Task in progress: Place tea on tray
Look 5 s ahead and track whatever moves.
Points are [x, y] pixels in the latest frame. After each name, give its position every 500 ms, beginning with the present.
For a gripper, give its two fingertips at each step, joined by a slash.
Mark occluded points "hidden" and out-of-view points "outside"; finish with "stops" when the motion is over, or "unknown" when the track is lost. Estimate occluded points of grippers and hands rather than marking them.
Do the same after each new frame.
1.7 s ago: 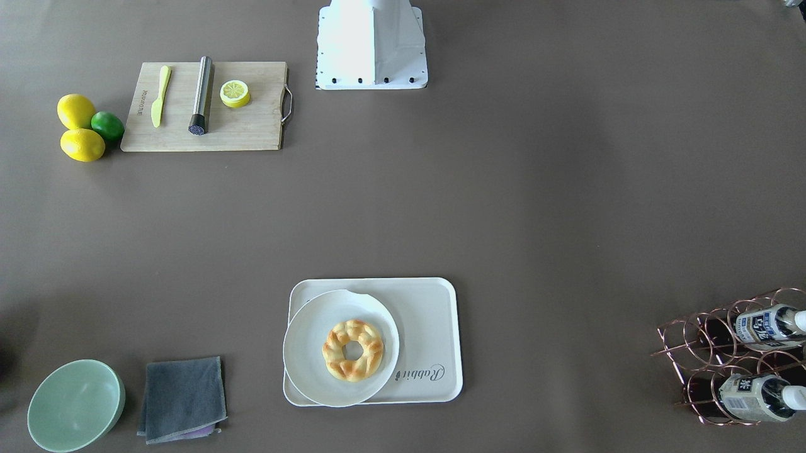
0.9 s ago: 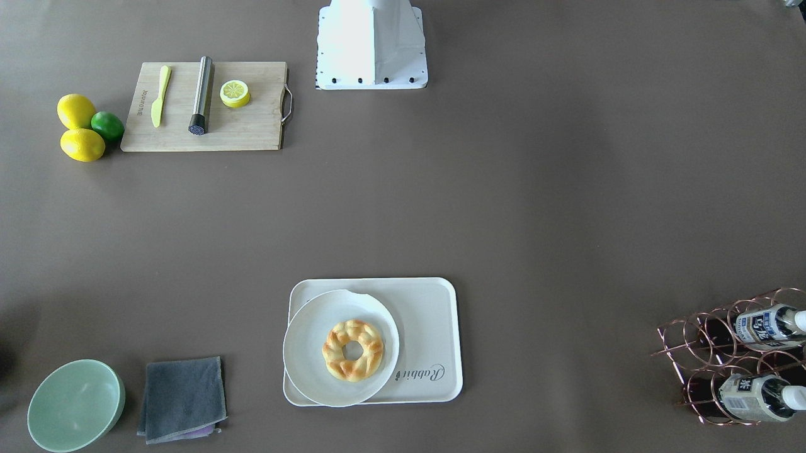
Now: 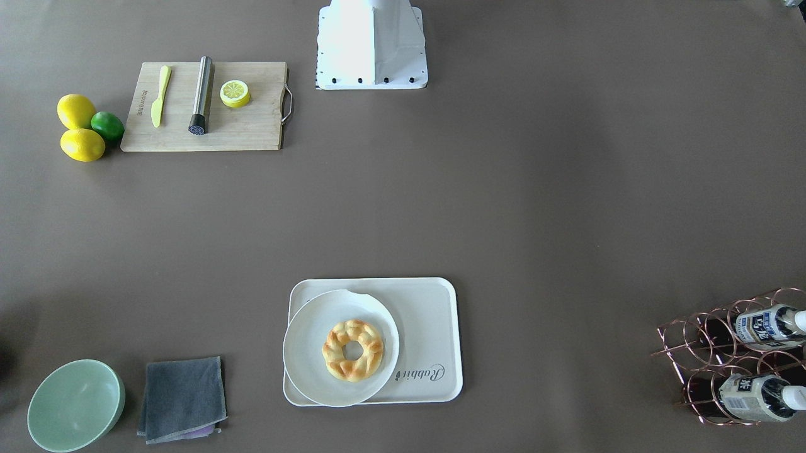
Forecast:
robot's left gripper: outside outside outside outside/[790, 199] outside/[776, 233] outside/[762, 273] outside/[749, 306] outside/[750, 313] outside/[774, 313] outside/[778, 315] outside/[791, 321]

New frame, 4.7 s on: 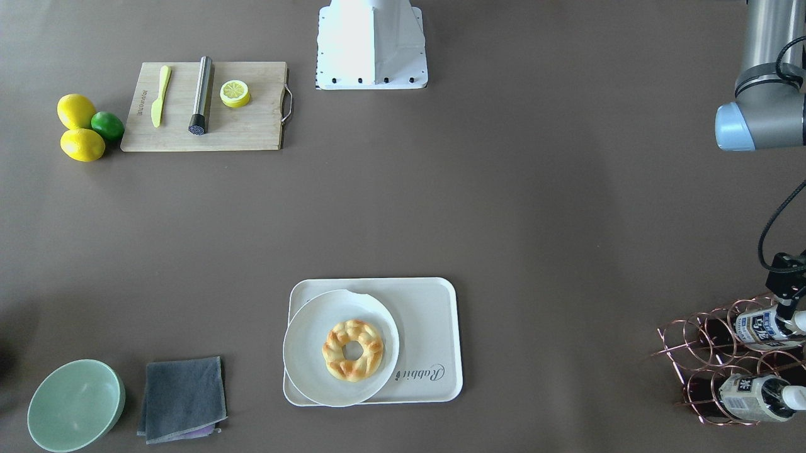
dark tea bottle with white cap: [752, 330] [764, 319] [777, 309] [789, 298] [781, 269] [769, 236] [688, 220] [588, 208] [487, 196] [414, 187] [384, 186]
robot's left gripper: outside/[787, 319] outside/[790, 322] outside/[795, 313] outside outside outside [745, 196]/[723, 197] [607, 182]/[585, 184] [490, 158]/[469, 161] [421, 149]/[401, 151] [391, 154]/[371, 156]

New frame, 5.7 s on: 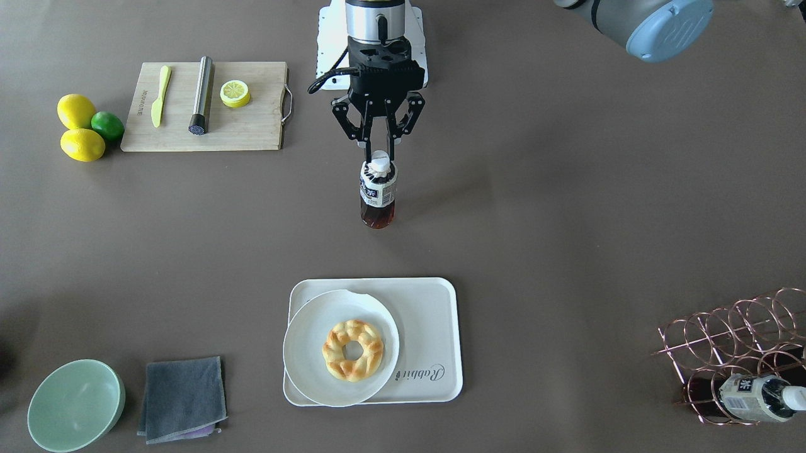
robot's left gripper: [394, 160]/[376, 162] [395, 160]/[376, 162] [400, 161]/[378, 164] [415, 149]/[363, 153] [473, 161]/[416, 161] [565, 174]/[505, 171] [633, 184]/[573, 181] [721, 190]/[659, 193] outside/[774, 190] outside/[800, 193] outside
robot's right gripper: outside outside outside outside outside outside outside outside [90, 166]/[36, 166] [201, 158]/[146, 158] [313, 124]/[259, 123]

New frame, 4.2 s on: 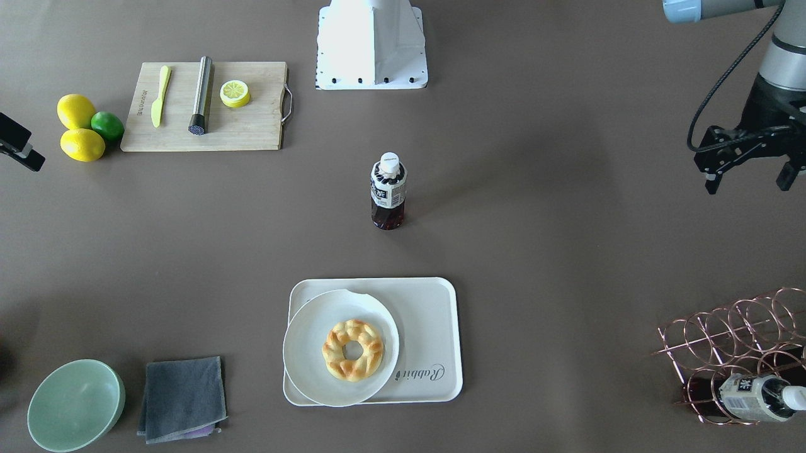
dark tea bottle with white cap: [388, 193] [388, 193] [388, 193] [388, 193] [388, 193] [388, 193] [388, 193] [387, 193] [387, 196] [389, 210] [397, 234]
robot's left gripper: outside/[790, 192] outside outside outside outside outside outside outside outside outside outside
robot's right gripper: [126, 165]/[71, 166] [243, 149]/[189, 149] [339, 116]/[285, 113] [376, 118]/[323, 113] [420, 134]/[365, 126] [417, 153]/[362, 150] [413, 164]/[360, 163] [413, 162]/[365, 161] [395, 171]/[376, 171] [398, 179]/[378, 178] [422, 219]/[399, 217]

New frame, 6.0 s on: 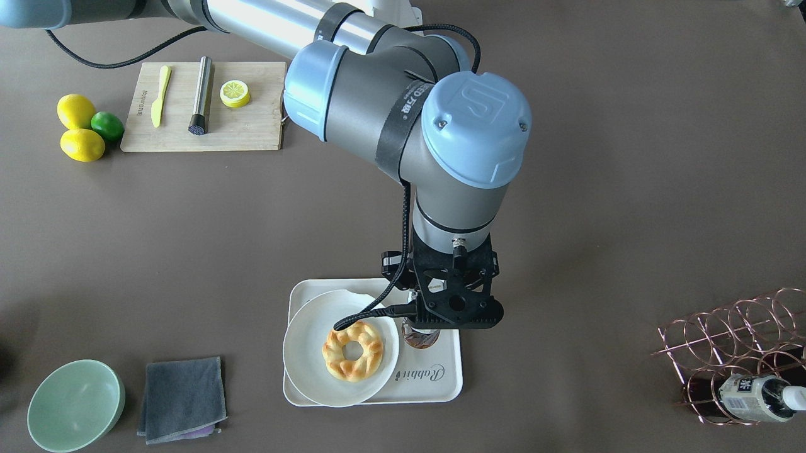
robot's right gripper: [441, 296]/[418, 296] [445, 299]/[423, 300] [445, 303]/[424, 304] [454, 305]/[414, 306] [469, 298]/[404, 300] [446, 238]/[372, 234] [307, 180]/[221, 176] [41, 184]/outside outside outside outside

